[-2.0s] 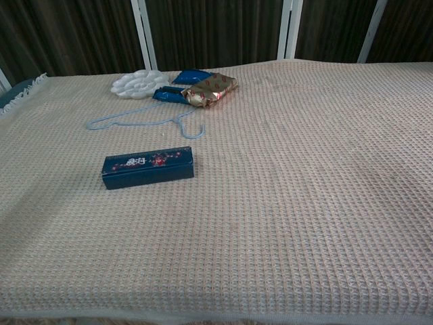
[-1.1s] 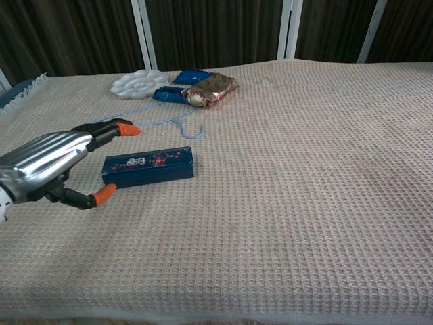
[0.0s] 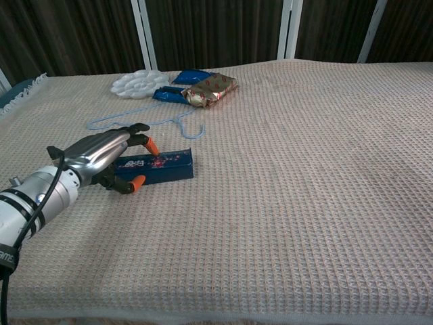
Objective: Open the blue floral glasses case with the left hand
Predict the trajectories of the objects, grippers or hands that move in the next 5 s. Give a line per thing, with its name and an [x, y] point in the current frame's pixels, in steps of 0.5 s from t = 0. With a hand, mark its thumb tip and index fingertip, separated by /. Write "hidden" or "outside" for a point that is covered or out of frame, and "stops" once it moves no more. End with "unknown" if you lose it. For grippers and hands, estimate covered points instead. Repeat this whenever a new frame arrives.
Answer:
blue floral glasses case: [148, 169] [148, 171] [145, 169] [140, 165] [138, 165] [138, 165] [138, 165] [130, 174] [125, 193] [137, 202] [139, 201]
left robot hand with orange fingertips: [144, 177]/[157, 154] [146, 175]/[158, 158] [145, 168]/[154, 157] [140, 142]/[143, 140] [129, 125]/[135, 92] [105, 154]/[121, 137] [93, 180]/[111, 164] [91, 191]/[105, 182] [99, 206]/[108, 207] [137, 209]/[148, 209] [188, 170]/[204, 166]

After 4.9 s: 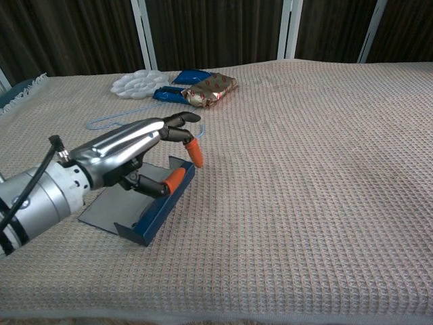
blue floral glasses case: [139, 201] [139, 201] [122, 202] [100, 204] [90, 207] [93, 206] [95, 205] [95, 205] [95, 206] [92, 208] [89, 208]
round wire-frame glasses: [156, 204] [156, 204] [141, 201] [120, 195] [109, 192] [107, 187] [106, 186] [106, 186] [105, 186] [103, 188] [100, 188]
left robot hand with orange fingertips: [183, 170]/[200, 166] [204, 170]/[217, 165] [175, 164]/[182, 170] [132, 149]/[137, 161] [92, 143]/[97, 158] [71, 152]/[76, 169] [61, 162]/[69, 175] [88, 169]/[112, 146] [100, 176]/[119, 156] [103, 180]/[114, 170] [103, 176]/[112, 169]

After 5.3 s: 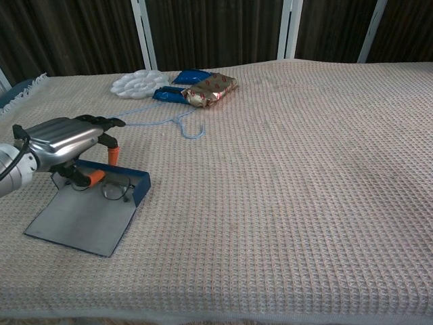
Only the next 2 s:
blue floral glasses case: [89, 206] [102, 173] [97, 160] [96, 150] [99, 147]
round wire-frame glasses: [99, 185] [104, 151] [91, 160] [83, 189] [83, 193]
left robot hand with orange fingertips: [104, 173]/[112, 167] [106, 139]/[113, 131] [99, 129]/[104, 121] [98, 121]/[102, 114] [103, 131]/[109, 104]

